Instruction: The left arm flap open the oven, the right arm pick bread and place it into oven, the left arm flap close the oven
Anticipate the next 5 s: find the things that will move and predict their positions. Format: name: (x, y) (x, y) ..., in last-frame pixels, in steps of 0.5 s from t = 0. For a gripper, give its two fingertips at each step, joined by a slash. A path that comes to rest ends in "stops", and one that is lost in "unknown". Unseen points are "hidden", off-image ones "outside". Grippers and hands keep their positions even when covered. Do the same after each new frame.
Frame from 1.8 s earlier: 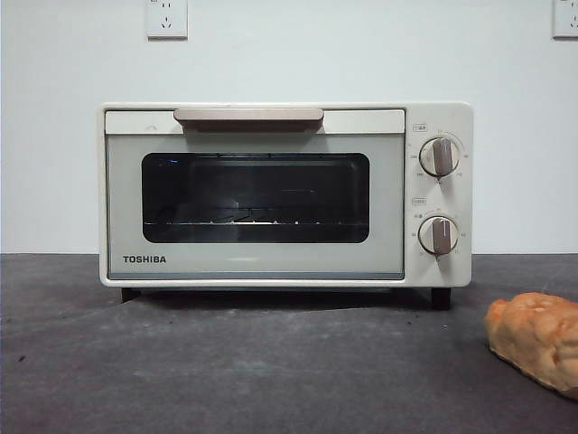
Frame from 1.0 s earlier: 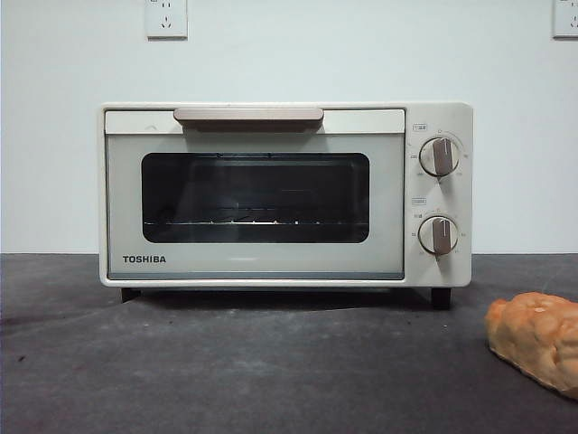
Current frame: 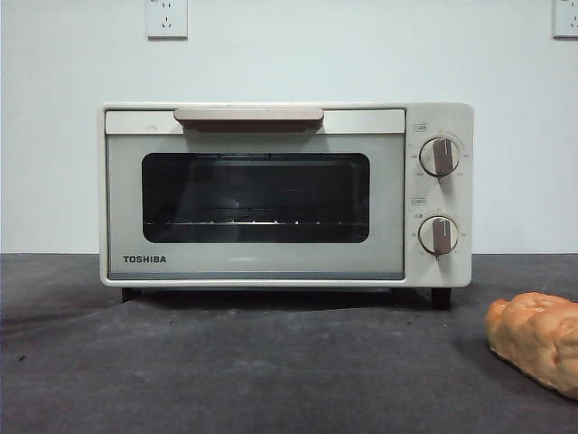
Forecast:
golden bread loaf: (545, 343) (545, 343) (545, 343) (545, 343) (547, 342) (558, 241) (564, 99) (565, 33) stops
oven door with glass window and handle: (255, 193) (255, 193) (255, 193) (255, 193) (255, 193) (255, 193) (255, 193) (255, 193) (253, 192) (244, 256) (239, 301)
left gripper: outside outside outside outside outside outside (157, 44)/(164, 38) (229, 99)/(237, 93) (256, 116)/(265, 109) (245, 161)/(258, 154) (201, 115)/(214, 108)
right gripper: outside outside outside (520, 309)/(576, 298) (530, 348)/(570, 332) (553, 256)/(574, 240) (567, 108)/(576, 97) (569, 37)/(576, 30) stops

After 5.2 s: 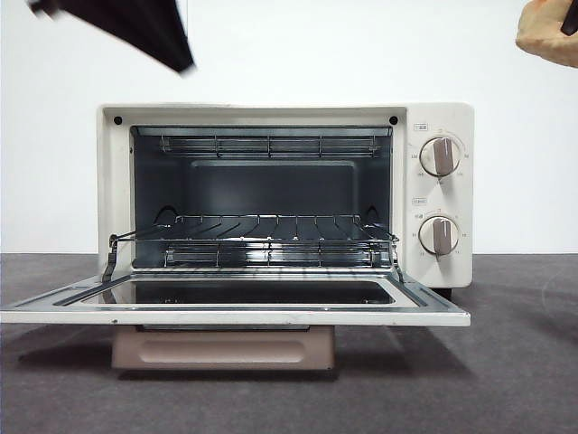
golden bread loaf: (561, 33) (523, 51) (284, 128) (306, 200) (322, 207) stops
left gripper: (182, 72)/(193, 65) (0, 8)/(4, 5) outside outside outside outside outside (2, 23)/(9, 17) (14, 96)/(26, 87) (26, 221)/(36, 213) (33, 295)/(44, 286)
right gripper: (564, 33)/(576, 31) (497, 49)/(537, 54) (253, 111)/(312, 128) (294, 180)/(332, 197) (299, 188)/(352, 215) (291, 151)/(363, 182) (330, 55)/(400, 101) (404, 0)/(457, 53) (459, 0)/(499, 47) (491, 0)/(524, 45) (501, 0)/(531, 38)

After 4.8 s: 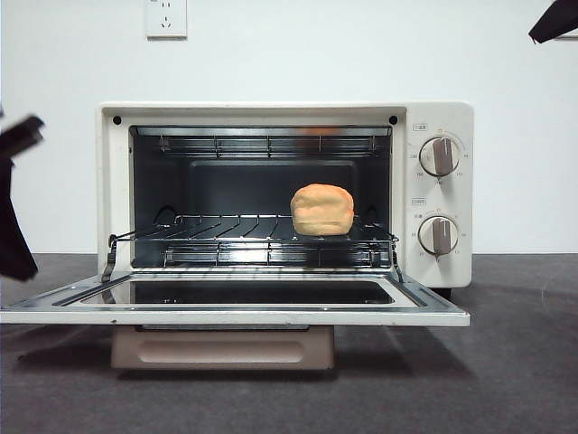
golden bread loaf: (322, 210) (323, 210) (324, 207) (324, 196) (321, 195) (321, 202) stops
oven door with glass window and handle: (239, 306) (240, 305) (240, 295) (245, 240) (252, 194) stops
left gripper: (26, 280)/(37, 271) (42, 313)/(53, 303) (59, 331)/(69, 321) (87, 271)/(94, 261) (109, 193)/(113, 184) (101, 145)/(105, 136) (66, 82)/(73, 73) (5, 14)/(15, 5) outside outside outside
right gripper: (501, 0)/(531, 38) (501, 0)/(531, 38) (501, 0)/(531, 38) (501, 0)/(531, 38) (502, 0)/(531, 38) (505, 0)/(535, 38) (508, 0)/(538, 36) (509, 0)/(538, 32) (495, 0)/(524, 19) (477, 0)/(505, 5) (474, 0)/(502, 3)

